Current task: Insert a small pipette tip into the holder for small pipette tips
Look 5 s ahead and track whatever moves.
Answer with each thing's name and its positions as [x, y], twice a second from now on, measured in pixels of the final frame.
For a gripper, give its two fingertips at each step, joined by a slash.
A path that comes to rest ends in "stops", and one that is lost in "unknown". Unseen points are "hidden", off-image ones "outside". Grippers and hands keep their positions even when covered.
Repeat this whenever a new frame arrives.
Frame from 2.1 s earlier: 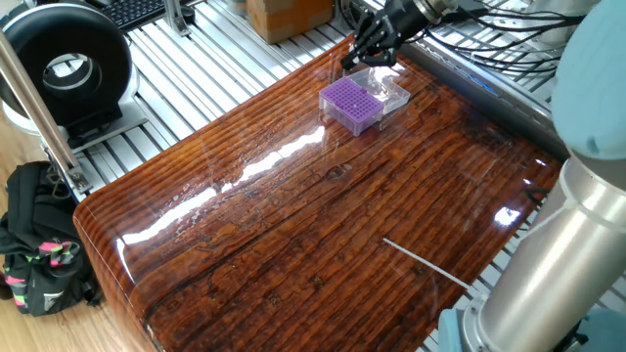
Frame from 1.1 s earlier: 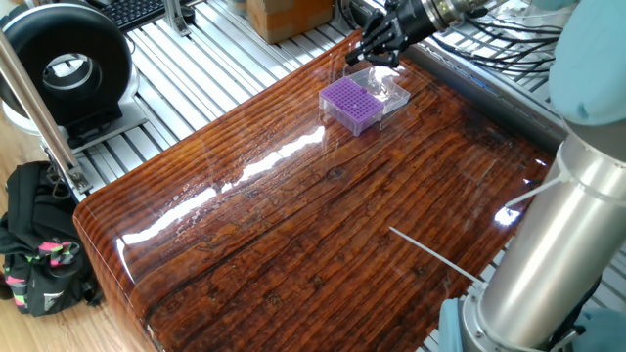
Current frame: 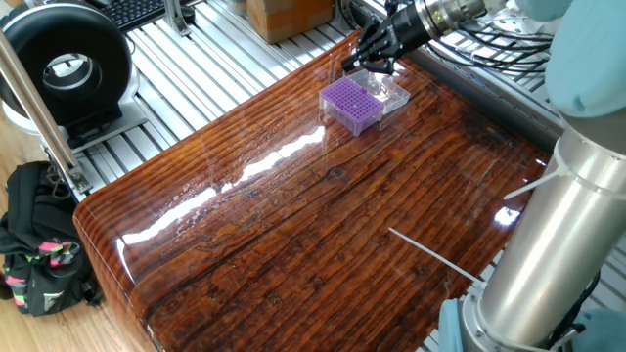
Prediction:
small clear pipette tip: [346, 70] [346, 70] [346, 71] [343, 74] [343, 74] [350, 78] [353, 82] [349, 84] [346, 86] [338, 91] [337, 92]
gripper: [338, 69]/[338, 69] [338, 70]/[338, 69] [344, 74]/[344, 73] [353, 75]/[353, 74] [363, 75]/[363, 75] [352, 73]/[352, 72] [346, 75]/[346, 74] [344, 78]/[344, 77] [337, 81]/[337, 81] [332, 84]/[332, 83] [332, 87]/[332, 86]

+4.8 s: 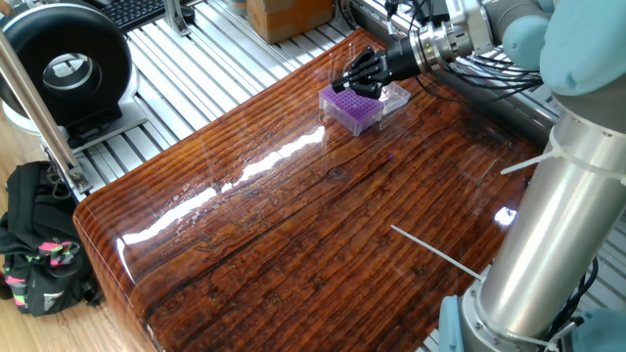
gripper: [332, 84]/[332, 84] [332, 87]/[332, 87] [332, 88]/[332, 88] [332, 88]/[332, 88] [332, 89]/[332, 88] [332, 88]/[332, 88] [332, 88]/[332, 88] [332, 89]/[332, 89] [333, 90]/[333, 90] [335, 94]/[335, 88] [337, 96]/[336, 87]

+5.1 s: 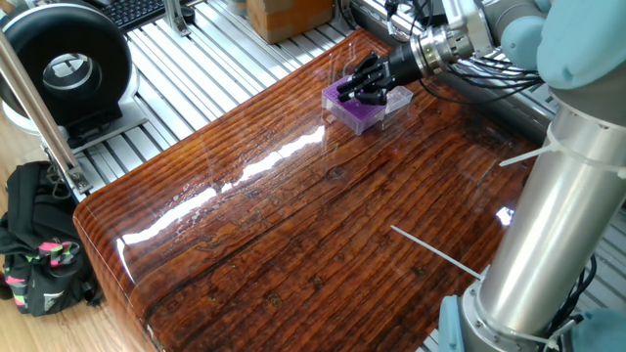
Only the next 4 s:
gripper: [337, 96]/[336, 87] [338, 94]/[337, 85] [332, 87]/[332, 79] [340, 90]/[341, 86] [347, 91]/[347, 90] [356, 97]/[356, 97] [370, 107]/[370, 107] [383, 114]/[383, 114] [392, 115]/[393, 115]

